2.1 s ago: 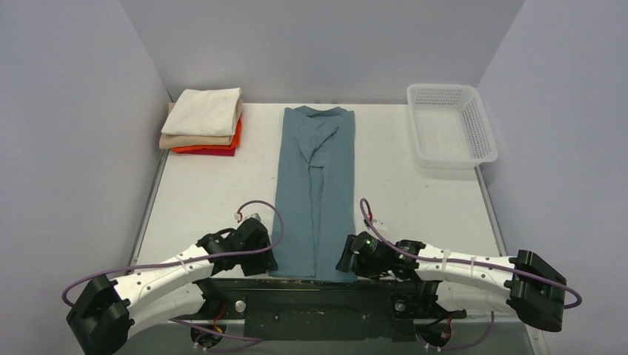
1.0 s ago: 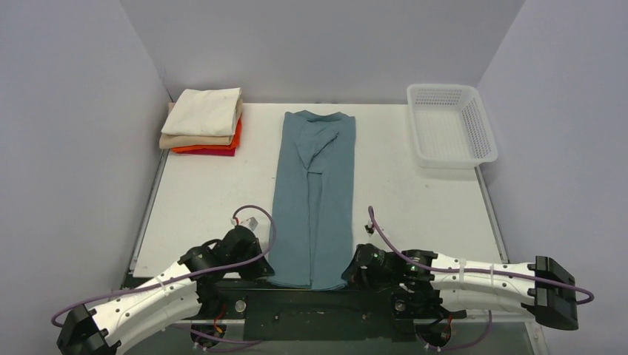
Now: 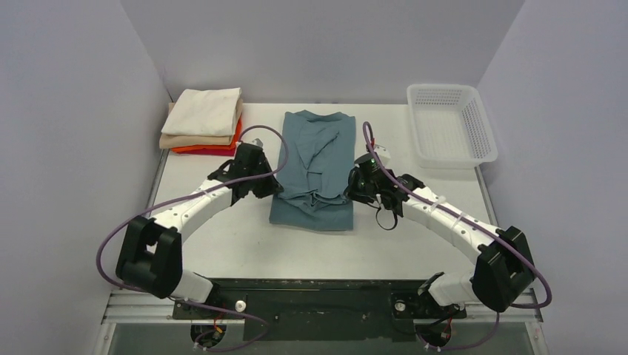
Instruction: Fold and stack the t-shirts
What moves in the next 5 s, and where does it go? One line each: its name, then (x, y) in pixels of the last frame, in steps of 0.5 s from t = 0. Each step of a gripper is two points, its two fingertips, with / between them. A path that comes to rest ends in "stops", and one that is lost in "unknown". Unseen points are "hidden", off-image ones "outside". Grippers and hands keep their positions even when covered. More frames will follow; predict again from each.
blue-grey t-shirt: (315, 172) (316, 168) (315, 167) (315, 167) (315, 167) (315, 167) (322, 179) (317, 211) (317, 210) (319, 205) (319, 201)
robot's left gripper: (282, 188)/(282, 188) (284, 175)/(284, 175) (281, 172)/(283, 170) (260, 150)/(279, 139) (254, 218)/(274, 207) (274, 210)/(277, 208) (278, 219)/(278, 219) (270, 253)/(270, 253) (270, 219)/(270, 219) (277, 179)/(277, 179) (282, 166)/(282, 166)
robot's right gripper: (346, 191)/(346, 191) (350, 180)/(350, 180) (349, 173)/(349, 173) (347, 154)/(368, 163) (346, 218)/(364, 224) (345, 215)/(351, 218) (350, 230)/(350, 230) (351, 265)/(351, 265) (358, 230)/(358, 230) (365, 198)/(365, 198) (364, 181)/(364, 181)

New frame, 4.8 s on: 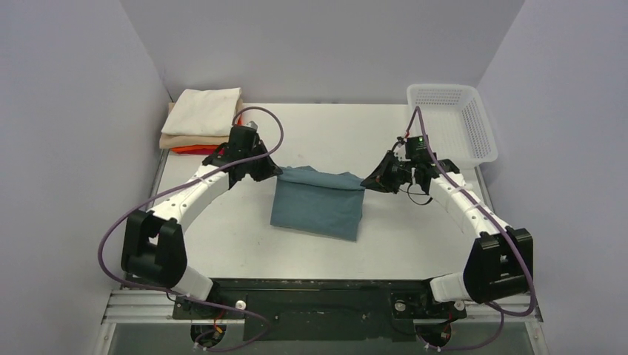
blue-grey t-shirt: (318, 203) (320, 198) (323, 196) (325, 195) (325, 194) (334, 199) (341, 203) (341, 203) (349, 204) (333, 195) (266, 143)
robot's left gripper: (280, 170)/(280, 170) (286, 166)/(287, 166) (279, 156)/(298, 147) (301, 159)/(319, 151) (307, 158)/(325, 150) (292, 179)/(312, 170) (276, 172)/(299, 165) (292, 199)/(315, 195) (317, 199)/(325, 199) (307, 183)/(308, 183) (240, 120)/(240, 121)
robot's right gripper: (363, 184)/(363, 184) (363, 178)/(363, 178) (369, 159)/(386, 171) (343, 164)/(359, 176) (346, 160)/(360, 173) (349, 162)/(364, 173) (380, 160)/(403, 172) (395, 196)/(420, 209) (399, 206)/(424, 220) (405, 209)/(432, 220) (405, 211)/(433, 220)

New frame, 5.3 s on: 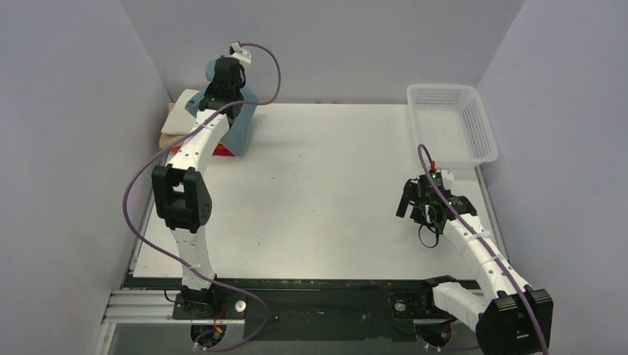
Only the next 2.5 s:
blue-grey t-shirt: (224, 111) (223, 91) (221, 96) (211, 101) (207, 106) (206, 106)
robot's left gripper: (214, 85)/(215, 85) (205, 61)/(206, 62) (198, 73)/(199, 73) (176, 85)/(176, 85) (154, 86)/(177, 84) (173, 112)/(199, 98)
robot's right gripper: (403, 212)/(431, 220) (406, 210)/(434, 218) (408, 208)/(436, 216) (411, 205)/(439, 214) (416, 201)/(446, 211) (415, 198)/(442, 212)

